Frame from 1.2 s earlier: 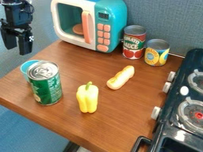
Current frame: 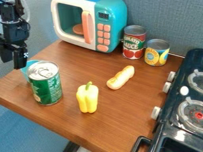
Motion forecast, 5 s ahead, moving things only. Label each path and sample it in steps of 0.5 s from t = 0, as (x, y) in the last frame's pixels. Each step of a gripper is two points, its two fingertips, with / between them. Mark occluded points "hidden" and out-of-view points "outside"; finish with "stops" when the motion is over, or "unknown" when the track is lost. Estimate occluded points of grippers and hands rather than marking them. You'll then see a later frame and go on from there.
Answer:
blue plastic cup: (32, 71) (32, 71) (32, 71) (32, 69) (32, 67) (40, 52) (57, 42) (80, 54) (97, 64) (101, 67) (101, 68)
black robot gripper: (7, 61)/(20, 68) (12, 62)/(25, 69) (16, 63)/(28, 69) (18, 64)/(28, 68) (20, 66)/(27, 67) (28, 52)/(34, 53) (45, 43)/(51, 43) (70, 56)/(75, 55) (87, 65)/(92, 64) (91, 68)/(96, 67) (75, 59)/(84, 62)

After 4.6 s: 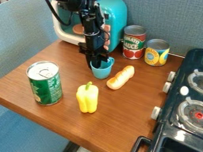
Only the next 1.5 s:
black robot gripper: (92, 68)/(97, 68) (71, 57)/(81, 60) (51, 46)/(65, 52) (34, 37)/(52, 46)

